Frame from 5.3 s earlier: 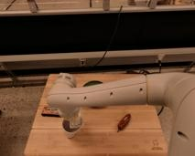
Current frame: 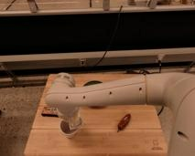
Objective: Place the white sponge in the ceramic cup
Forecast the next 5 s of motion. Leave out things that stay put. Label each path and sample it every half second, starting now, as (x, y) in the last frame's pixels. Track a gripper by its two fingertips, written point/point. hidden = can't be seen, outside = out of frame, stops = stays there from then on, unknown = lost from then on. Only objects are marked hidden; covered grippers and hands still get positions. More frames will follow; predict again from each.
white sponge: (75, 124) (75, 124) (75, 124) (75, 124) (75, 124) (75, 124) (74, 124) (74, 124) (71, 125) (69, 125) (67, 125)
robot's right gripper: (73, 122)/(71, 123) (73, 122)/(71, 123) (73, 122)/(71, 123) (73, 122)/(71, 123) (74, 122)/(71, 123) (74, 122)/(71, 123) (74, 122)/(71, 123) (73, 122)/(71, 123) (69, 124)/(68, 125) (70, 123)/(59, 129) (75, 117)/(52, 133)

